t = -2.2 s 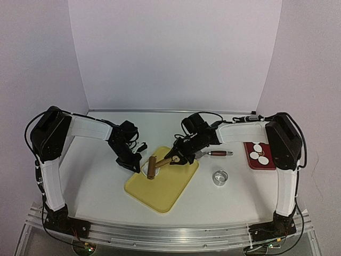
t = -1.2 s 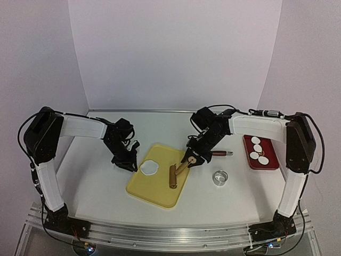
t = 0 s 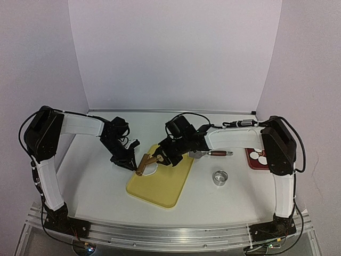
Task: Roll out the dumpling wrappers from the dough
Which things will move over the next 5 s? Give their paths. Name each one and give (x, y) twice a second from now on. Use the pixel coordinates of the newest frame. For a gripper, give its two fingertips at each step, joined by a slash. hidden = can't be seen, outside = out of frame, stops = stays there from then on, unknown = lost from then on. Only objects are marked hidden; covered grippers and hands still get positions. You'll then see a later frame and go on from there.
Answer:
wooden dough roller: (147, 163) (149, 164) (148, 164) (148, 164) (150, 164) (151, 165) (150, 164) (150, 163) (151, 163) (154, 163) (158, 164)
robot's left gripper: (134, 169)/(136, 169) (134, 172)/(136, 172) (133, 176)/(134, 176) stops
robot's right gripper: (154, 156)/(157, 161) (158, 159)/(161, 165) (156, 159)/(159, 165) (156, 159)/(160, 165) (157, 160)/(162, 165) (157, 161)/(161, 165) (158, 160)/(162, 165) (166, 161)/(171, 166) (158, 159)/(163, 164) (166, 160)/(170, 165) (168, 161)/(172, 166)

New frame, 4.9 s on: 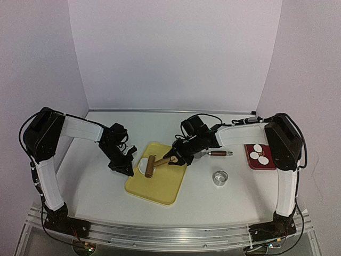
yellow tray: (158, 173) (158, 173) (158, 173) (158, 173) (158, 173) (158, 173) (157, 173) (157, 174) (163, 184) (165, 190) (165, 190)
flat white dough: (147, 166) (147, 166) (148, 166) (148, 166) (148, 166) (147, 166) (147, 166) (147, 167) (154, 175) (156, 179) (156, 179)
wooden dough roller: (158, 164) (159, 164) (159, 164) (160, 164) (161, 164) (163, 165) (171, 166) (180, 167) (186, 174) (172, 163) (169, 174)
robot's left gripper: (131, 175)/(132, 175) (131, 175)/(132, 175) (131, 175)/(132, 175) (131, 175)/(132, 175) (131, 175)/(132, 175) (131, 175)/(132, 175) (131, 174)/(131, 174) (131, 174)/(132, 174) (136, 179)/(137, 179) (138, 182)/(139, 182) (139, 182)/(139, 182)
robot's right gripper: (167, 161)/(171, 166) (168, 161)/(172, 166) (169, 161)/(173, 166) (170, 162)/(174, 166) (171, 162)/(175, 167) (173, 162)/(177, 167) (177, 162)/(181, 167) (187, 159)/(192, 163) (188, 164)/(194, 167) (175, 153)/(180, 156) (173, 165)/(178, 167)

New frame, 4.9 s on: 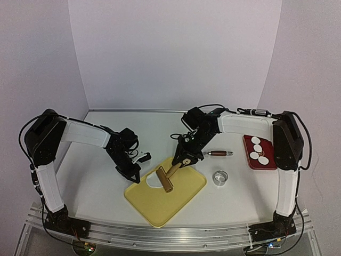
wooden dough roller: (170, 173) (164, 176) (159, 178) (157, 179) (159, 179) (157, 181) (156, 185) (154, 199) (168, 177) (168, 171) (164, 173)
robot's right gripper: (173, 164)/(179, 166) (167, 167)/(173, 169) (165, 169)/(170, 171) (161, 171)/(167, 173) (166, 170)/(172, 172) (162, 173)/(168, 175) (159, 176)/(165, 178) (157, 185)/(163, 186) (171, 172)/(178, 173) (168, 163)/(174, 165) (171, 163)/(177, 165)

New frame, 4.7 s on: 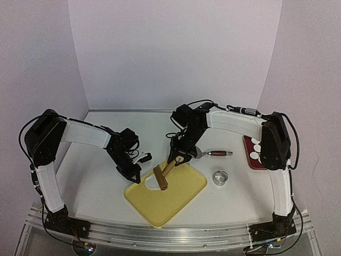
wooden dough roller: (166, 172) (164, 173) (161, 175) (159, 178) (156, 181) (153, 183) (158, 183) (166, 181) (171, 179) (168, 180) (167, 179)
robot's right gripper: (170, 162)/(176, 165) (164, 166)/(170, 167) (169, 165)/(175, 167) (168, 168)/(174, 169) (159, 173)/(165, 175) (163, 173)/(170, 174) (170, 174)/(176, 176) (166, 174)/(172, 176) (173, 171)/(179, 173) (177, 170)/(184, 172) (164, 173)/(170, 175)

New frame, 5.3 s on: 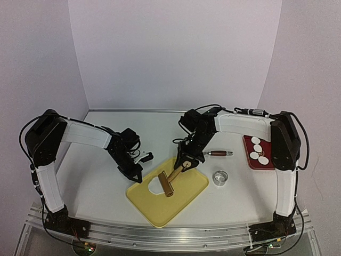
wooden dough roller: (172, 178) (154, 185) (164, 180) (156, 183) (158, 189) (185, 173) (214, 155) (214, 157) (214, 161) (216, 163) (216, 164)
robot's left gripper: (141, 182)/(141, 182) (141, 182)/(141, 182) (141, 181)/(141, 182) (141, 181)/(141, 182) (140, 179)/(142, 180) (141, 158)/(152, 159) (139, 151)/(151, 148) (141, 147)/(153, 143) stops
robot's right gripper: (176, 170)/(182, 172) (160, 175)/(166, 178) (170, 172)/(176, 174) (160, 175)/(166, 177) (159, 179)/(165, 180) (200, 140)/(205, 142) (222, 141)/(226, 144) (218, 149)/(222, 152) (222, 154)/(234, 158) (232, 154)/(245, 156) (225, 172)/(234, 173)

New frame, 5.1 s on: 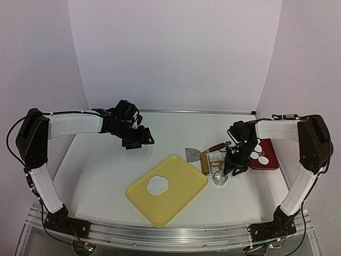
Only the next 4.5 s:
metal ring cutter: (220, 178) (220, 176) (191, 178) (159, 181) (159, 183) stops
robot's left gripper: (141, 146)/(153, 143) (140, 148)/(152, 144) (135, 158)/(147, 156) (138, 164)/(148, 163) (143, 169)/(149, 168) (146, 175)/(152, 173) (152, 179)/(156, 178) (152, 182)/(154, 181) (152, 183)/(153, 182) (152, 184)/(153, 184)
robot's right gripper: (224, 173)/(233, 174) (226, 175)/(227, 175) (207, 162)/(208, 162) (164, 179)/(165, 179) (165, 181)/(166, 181) (166, 182)/(166, 182) (166, 183)/(166, 183) (166, 184)/(166, 184) (166, 185)/(166, 185) (166, 187)/(166, 187)

